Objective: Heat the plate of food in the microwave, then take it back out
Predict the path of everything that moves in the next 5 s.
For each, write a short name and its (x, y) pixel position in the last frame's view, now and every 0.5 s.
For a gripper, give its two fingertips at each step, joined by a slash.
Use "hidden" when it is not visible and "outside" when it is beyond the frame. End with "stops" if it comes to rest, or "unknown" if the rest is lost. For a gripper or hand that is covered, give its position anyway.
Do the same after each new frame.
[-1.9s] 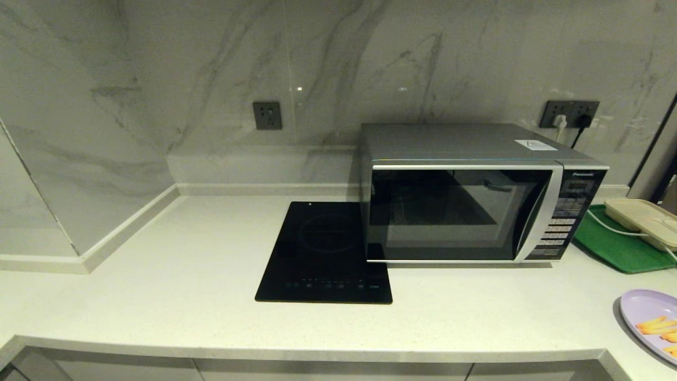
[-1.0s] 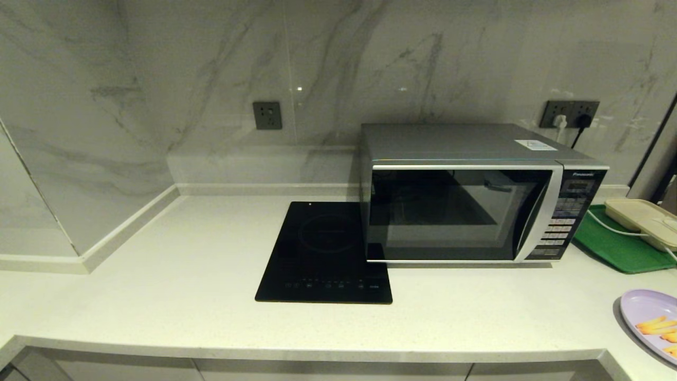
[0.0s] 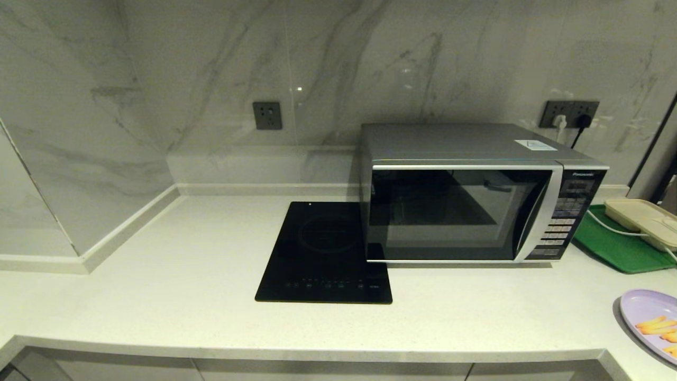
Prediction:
robot's right gripper: outside outside outside (617, 221)/(619, 222) (571, 224)/(577, 225) (534, 218)/(575, 226) (531, 215)/(581, 224) (534, 211)/(585, 220) (532, 208)/(582, 218) (542, 208)/(592, 219) (547, 210)/(599, 224)

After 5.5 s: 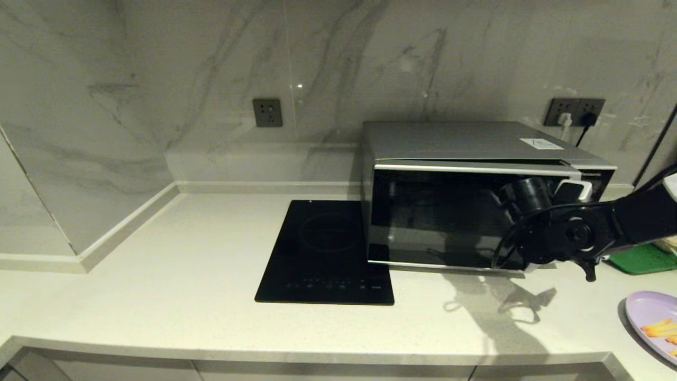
microwave door: (467, 216) (466, 216) (465, 216) (465, 216) (466, 216) (466, 216) (466, 217) (471, 222) (481, 231) (485, 236) (485, 237)
robot's right gripper: (556, 220)/(612, 235) (520, 216)/(575, 227) (521, 198)/(540, 200) (574, 133)/(575, 134) (553, 130)/(554, 130) (535, 141)/(536, 141) (534, 153)/(535, 153) (545, 160)/(547, 161) (582, 163)/(584, 163) (621, 159)/(623, 160) (594, 180)/(595, 181)

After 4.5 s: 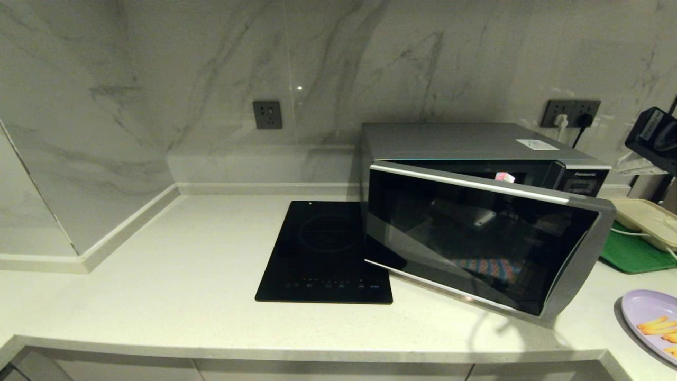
microwave door: (484, 236) (485, 237) (487, 240) (490, 253) (470, 274) (415, 280) (390, 280) (409, 280) (432, 280) (440, 279) (440, 279)
robot's right gripper: (619, 159)/(621, 159) (597, 180)/(599, 181) (576, 185)/(577, 186) (601, 216)/(603, 216) (645, 248)/(646, 248) outside outside outside (665, 206)/(667, 207) (557, 273)/(558, 273) (529, 330)/(530, 329)

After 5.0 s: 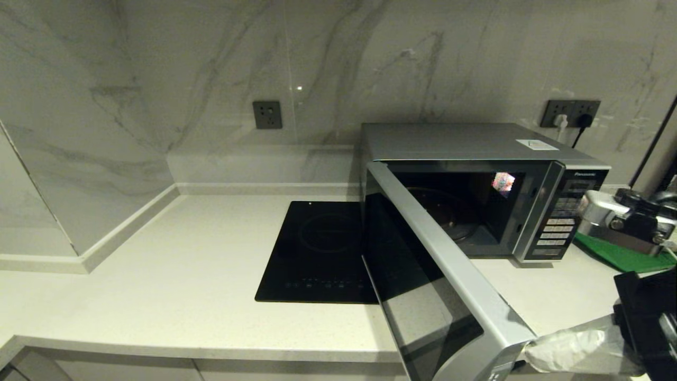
microwave door: (440, 279) (429, 280) (426, 280) (424, 280) (423, 280) (403, 280) (367, 280) (377, 280) (385, 280) (381, 280) (376, 280)
robot's right gripper: (529, 330)/(530, 329) (500, 326)/(500, 324) (492, 340)/(492, 338) (497, 364)/(496, 362) (491, 285)/(492, 284) (445, 295)/(446, 293) (449, 304)/(450, 303) (434, 300)/(434, 299) (425, 305)/(426, 303) (472, 271)/(474, 270) outside

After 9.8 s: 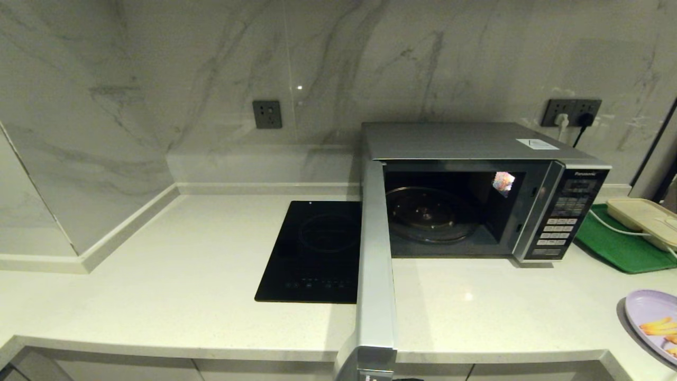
purple plate of fries: (670, 331) (674, 334) (675, 337) (667, 343) (653, 347) (623, 330) (582, 304) (529, 275) (485, 250) (465, 235) (452, 223)
robot's right gripper: outside outside outside outside outside outside (640, 323)/(641, 324) (578, 283)/(579, 285) (528, 266)/(529, 267) (502, 252)/(503, 253) (487, 242)/(488, 243)

